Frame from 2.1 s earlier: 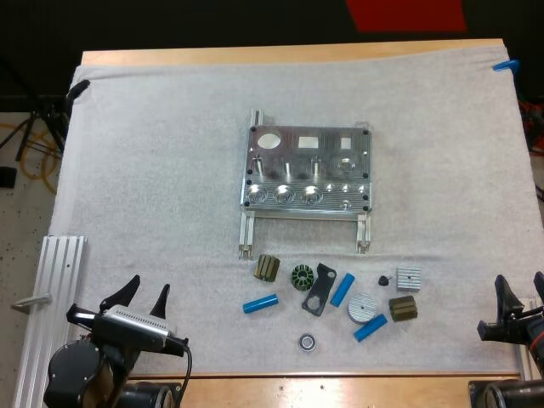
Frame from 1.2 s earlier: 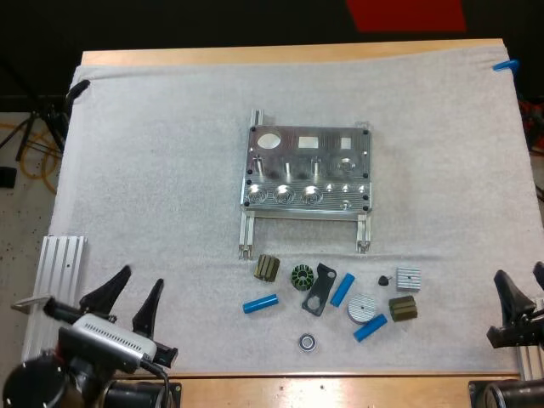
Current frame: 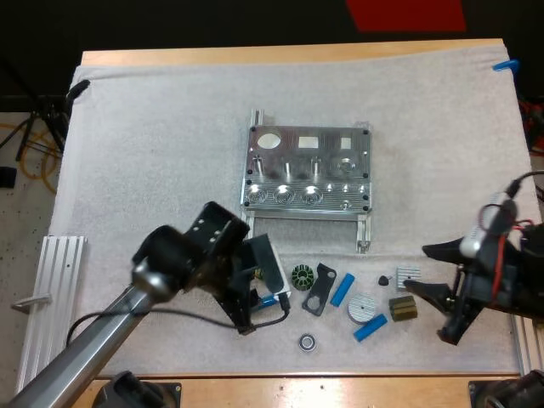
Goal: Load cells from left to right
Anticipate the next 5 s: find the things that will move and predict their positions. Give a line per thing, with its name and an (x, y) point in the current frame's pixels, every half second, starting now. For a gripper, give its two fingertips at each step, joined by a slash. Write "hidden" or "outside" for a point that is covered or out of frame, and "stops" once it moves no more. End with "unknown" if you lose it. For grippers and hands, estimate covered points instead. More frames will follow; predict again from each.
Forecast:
blue cylindrical battery cell: (260, 303) (260, 303) (260, 303) (262, 301) (268, 281) (274, 263) (274, 265) (277, 263) (278, 263) (279, 244) (318, 204)
robot's left gripper: (257, 275)/(270, 297) (257, 282)/(268, 304) (260, 280)/(270, 302) (261, 286)/(270, 305) (271, 267)/(276, 277) (273, 255)/(278, 268) (273, 256)/(278, 270) (276, 253)/(281, 267) (277, 255)/(282, 269) (250, 234)/(273, 278) (208, 240)/(244, 271)
robot's right gripper: (408, 284)/(421, 246) (401, 285)/(412, 248) (401, 285)/(412, 248) (401, 285)/(412, 248) (405, 274)/(423, 242) (360, 255)/(379, 231) (318, 244)/(328, 228) (283, 269)/(292, 248) (280, 260)/(284, 253) (281, 247)/(286, 239) (325, 203)/(334, 194)

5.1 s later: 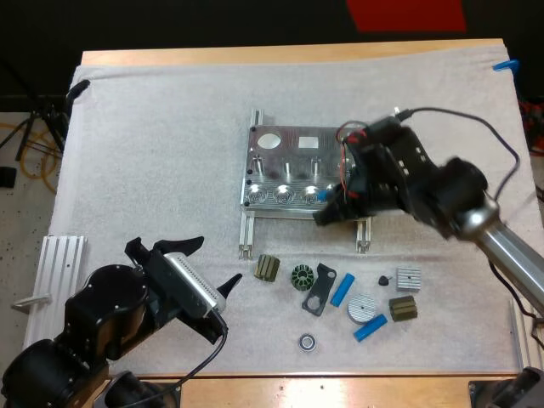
blue cylindrical battery cell: (328, 195) hidden hidden hidden hidden hidden hidden hidden (330, 182) stops
robot's right gripper: (328, 196)/(337, 186) (325, 177)/(333, 168) (330, 185)/(337, 176) (327, 185)/(334, 175) (324, 181)/(331, 171) (329, 181)/(336, 172) (335, 196)/(355, 168) (328, 174)/(350, 146) (334, 164)/(357, 136) (328, 169)/(351, 141) (345, 167)/(375, 139)

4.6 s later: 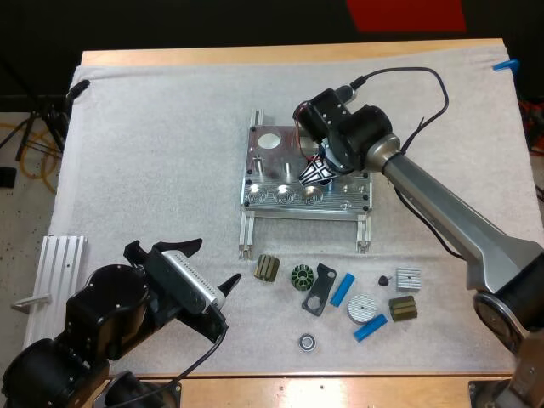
blue cylindrical battery cell: (343, 290) (343, 290) (343, 290) (343, 290) (343, 290) (343, 290) (343, 290) (345, 291) (345, 276) (336, 265) (320, 266)
robot's left gripper: (203, 246)/(240, 274) (205, 247)/(242, 276) (255, 258)/(282, 290) (325, 278)/(342, 305) (340, 284)/(358, 307) (356, 273)/(370, 287) (343, 284)/(358, 296) (344, 299)/(359, 309) (345, 297)/(354, 304) (332, 258)/(340, 269) (303, 271)/(310, 285)
robot's right gripper: (328, 168)/(351, 140) (353, 169)/(383, 140) (406, 219)/(443, 193) (444, 298)/(480, 270) (451, 318)/(485, 290) (451, 318)/(485, 290) (450, 318)/(485, 290) (450, 318)/(485, 290) (450, 318)/(485, 290) (434, 292)/(470, 267) (353, 283)/(370, 252)

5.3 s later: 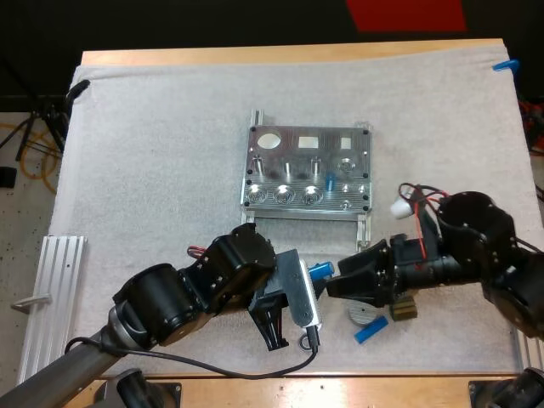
blue cylindrical battery cell: (315, 274) (308, 272) (312, 274) (317, 268) (320, 256) (321, 241) hidden hidden hidden hidden hidden
robot's left gripper: (302, 272)/(308, 286) (296, 273)/(302, 287) (297, 274)/(304, 288) (306, 266)/(312, 280) (307, 266)/(314, 282) (250, 237)/(280, 277) (224, 260)/(259, 288) (220, 259)/(256, 285) stops
robot's right gripper: (331, 288)/(338, 259) (319, 287)/(325, 261) (318, 270)/(330, 245) (318, 278)/(325, 256) (321, 268)/(324, 259) (331, 217)/(339, 207) (339, 184)/(348, 175) (343, 184)/(351, 175) (350, 183)/(358, 174) (345, 184)/(353, 175) (344, 184)/(352, 175)

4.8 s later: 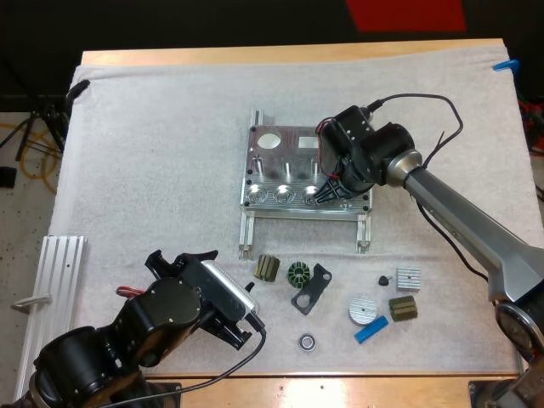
robot's left gripper: (220, 258)/(256, 283) (220, 258)/(256, 283) (220, 258)/(256, 283) (220, 258)/(256, 283) (220, 258)/(256, 283) (220, 257)/(256, 284) (239, 256)/(272, 288) (297, 296)/(319, 336) (343, 333)/(364, 371) (361, 341)/(383, 375) (365, 332)/(387, 363)
robot's right gripper: (344, 184)/(352, 175) (343, 183)/(351, 174) (348, 183)/(356, 174) (354, 192)/(370, 173) (352, 171)/(371, 150) (347, 159)/(368, 139) (383, 160)/(412, 139) (442, 257)/(470, 233) (473, 341)/(488, 319) (477, 331)/(480, 327) (495, 315)/(499, 312)

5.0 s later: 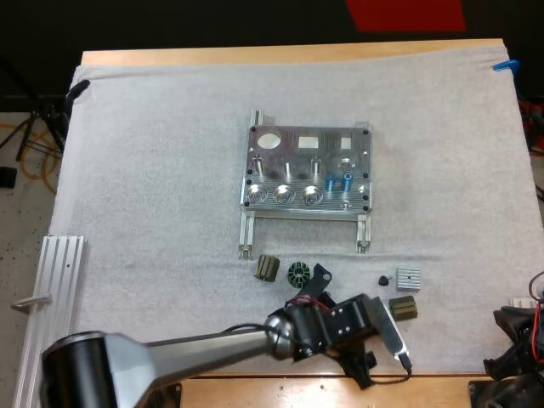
blue cylindrical battery cell: hidden hidden hidden hidden (312, 292) (311, 293) (309, 291) (309, 277) (320, 233) hidden hidden
robot's left gripper: (365, 332)/(387, 363) (375, 331)/(392, 352) (373, 332)/(380, 343) (351, 292)/(358, 306) (303, 290)/(310, 306) (301, 289)/(308, 305) (301, 289)/(308, 305) (287, 283)/(301, 313) (200, 259)/(237, 289) (194, 271)/(233, 293) (196, 267)/(235, 288)
robot's right gripper: (495, 315)/(499, 312) (487, 323)/(508, 304) (492, 312)/(516, 293) (469, 284)/(493, 267) (379, 294)/(391, 263) (335, 284)/(338, 258) (306, 304)/(308, 277) (307, 283)/(309, 271) (317, 221)/(326, 211) (350, 174)/(360, 166) (361, 182)/(370, 174)

